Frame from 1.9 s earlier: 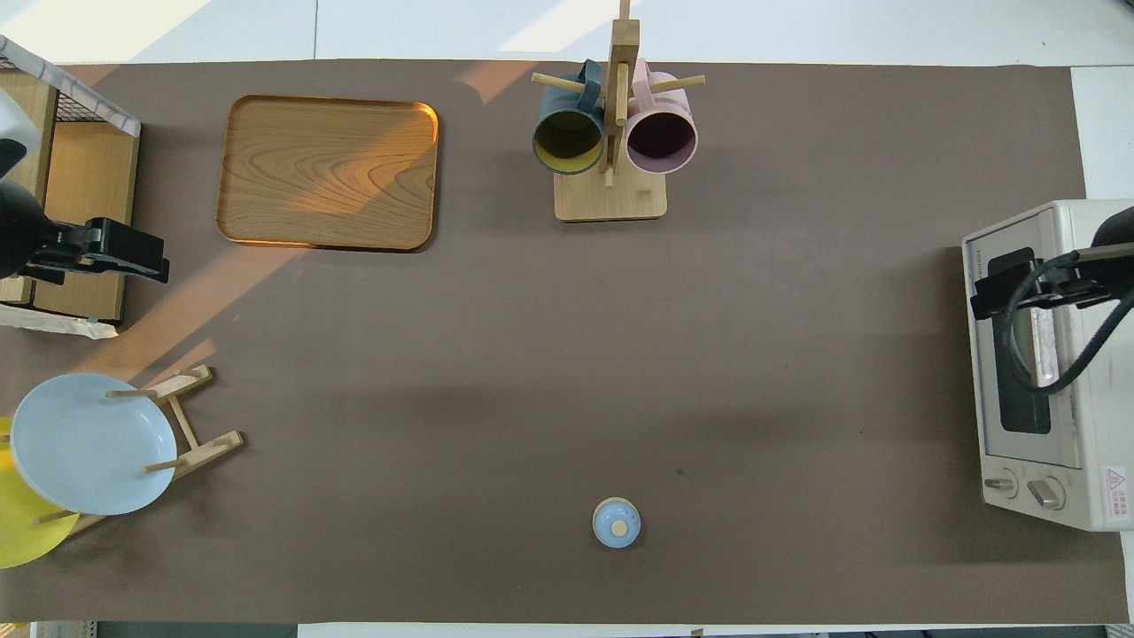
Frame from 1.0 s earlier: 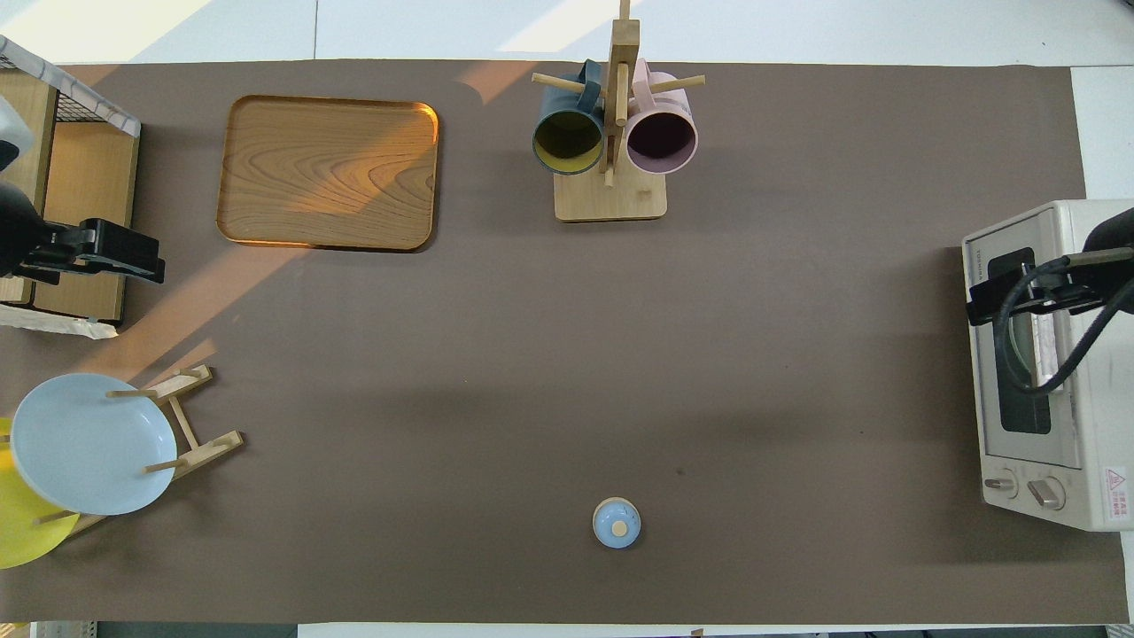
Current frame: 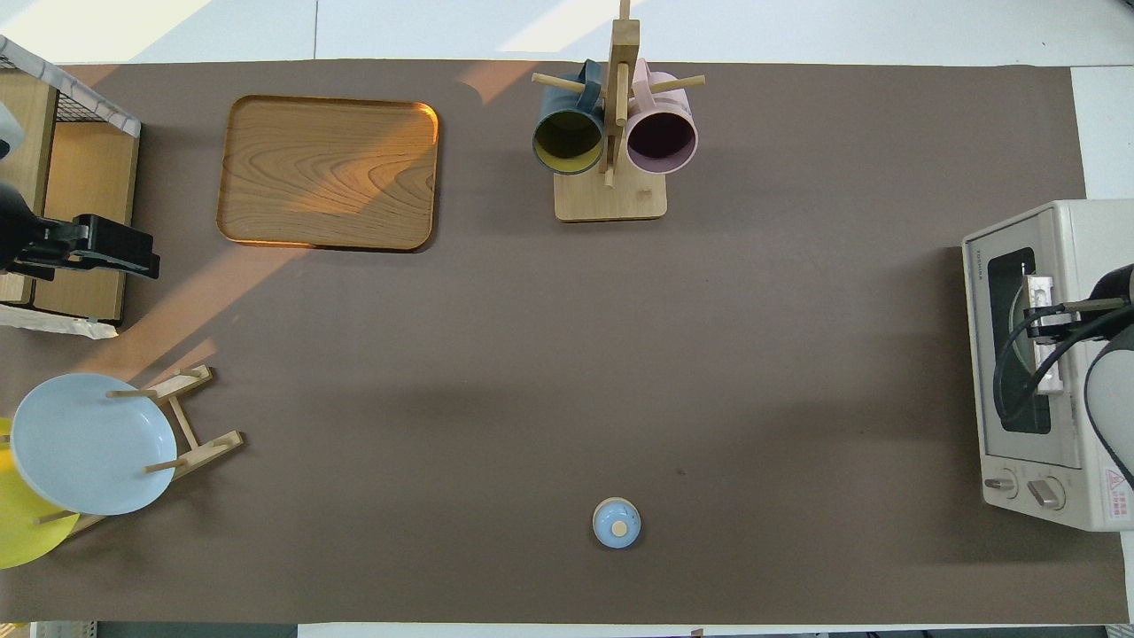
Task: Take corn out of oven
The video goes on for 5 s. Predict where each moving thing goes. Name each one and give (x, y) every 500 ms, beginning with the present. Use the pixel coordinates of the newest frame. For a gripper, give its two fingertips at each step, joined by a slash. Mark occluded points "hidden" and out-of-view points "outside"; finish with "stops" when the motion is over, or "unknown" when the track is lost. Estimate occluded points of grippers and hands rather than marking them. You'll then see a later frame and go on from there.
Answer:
toaster oven door: (1022, 340) (1022, 340) (1022, 340) (1019, 340) (996, 341) (945, 344) (924, 347) (925, 346) (938, 344) (933, 344) (922, 347)
robot's right gripper: (1045, 333)/(1044, 333) (1068, 350)/(1067, 350) (1053, 356)/(1052, 356) (1048, 353)/(1047, 353) (1001, 353)/(1001, 353) (898, 352)/(897, 352) (857, 352)/(856, 352) (859, 351)/(849, 352) (901, 347)/(863, 349) (878, 349)/(861, 350) (849, 359)/(848, 359)

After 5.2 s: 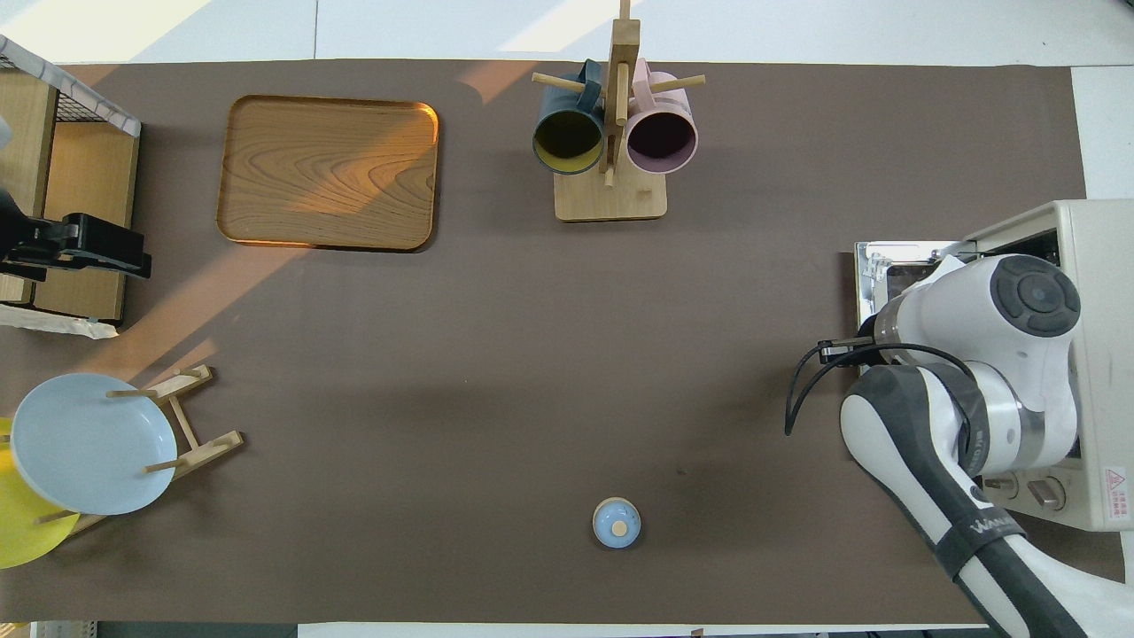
pale green plate: hidden hidden (994, 323) (992, 326) hidden (687, 349) (625, 364) stops
yellow corn cob: hidden hidden (992, 324) (987, 328) hidden (709, 358) (648, 373) (632, 371) (627, 369) stops
robot's left gripper: (137, 264)/(37, 268) (137, 264)/(37, 268) (137, 264)/(37, 268) (137, 264)/(37, 268) (138, 264)/(39, 269) (142, 265)/(43, 269) (182, 266)/(87, 267) (239, 293)/(148, 288) (315, 301)/(230, 297) (514, 319)/(441, 313) (611, 352)/(544, 340)
robot's right gripper: (832, 359)/(831, 359) (916, 349)/(886, 350) (956, 351)/(911, 355) (934, 351)/(928, 352) (813, 340)/(811, 341) (637, 356)/(635, 357) (563, 368)/(561, 368) (606, 341)/(583, 341) (767, 324)/(766, 324) (833, 347)/(832, 347) (858, 346)/(857, 346)

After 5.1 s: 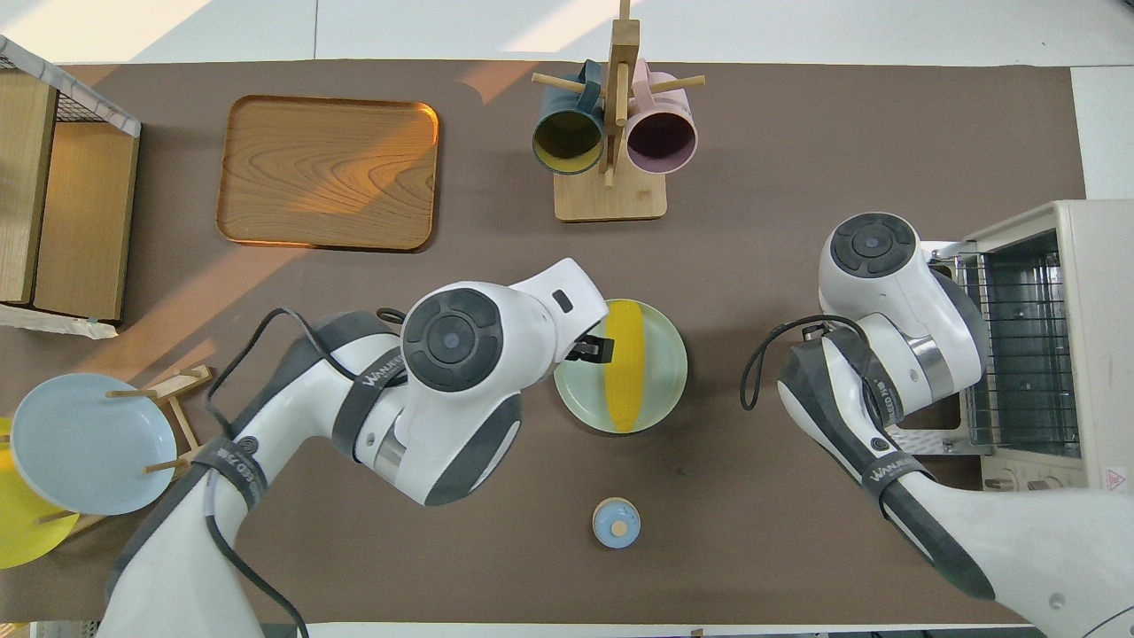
toaster oven door: (918, 347) hidden (1022, 340) stops
yellow corn cob: (624, 365) (622, 365) (621, 365) (598, 354) (507, 287) (359, 187) (335, 167) stops
robot's left gripper: (624, 360)/(558, 346) (646, 360)/(583, 349) (638, 351)/(580, 344) (628, 347)/(592, 345) (496, 238)/(455, 243) (375, 168)/(339, 172) (349, 151)/(314, 153) (341, 157)/(280, 157) (264, 156)/(188, 158) (131, 238)/(29, 243) (123, 322)/(18, 327)
robot's right gripper: (866, 343)/(866, 343) (1000, 332)/(999, 332) (1046, 323)/(1013, 328) (1093, 293)/(997, 309) stops

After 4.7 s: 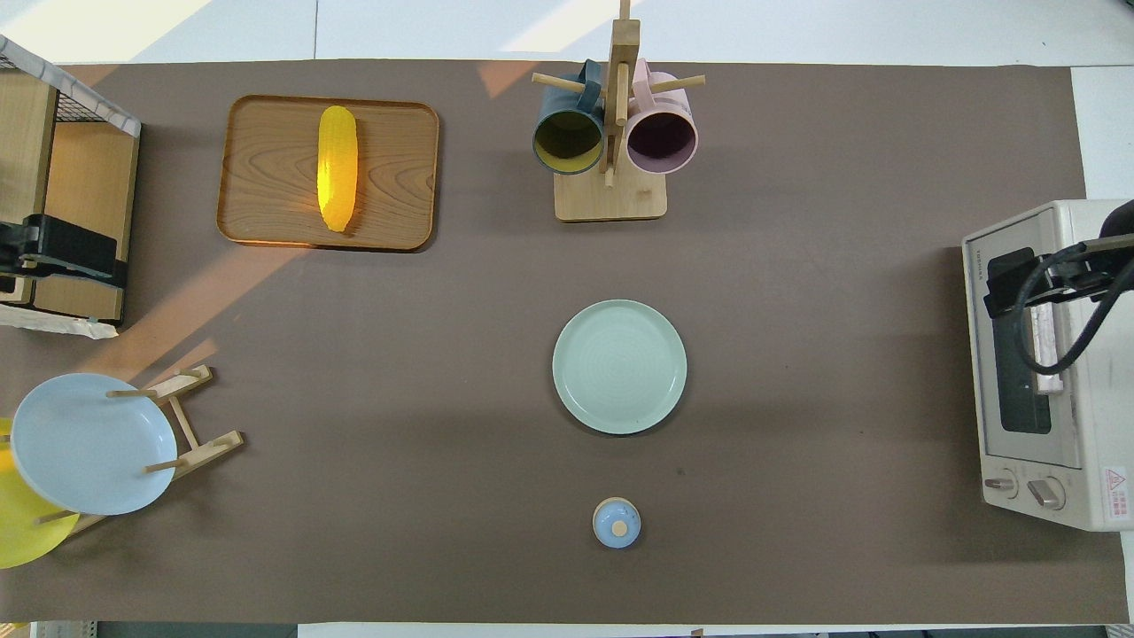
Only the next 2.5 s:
robot's left gripper: (111, 284)/(4, 290) (130, 308)/(25, 311) (142, 290)/(42, 290) (146, 281)/(48, 279) stops

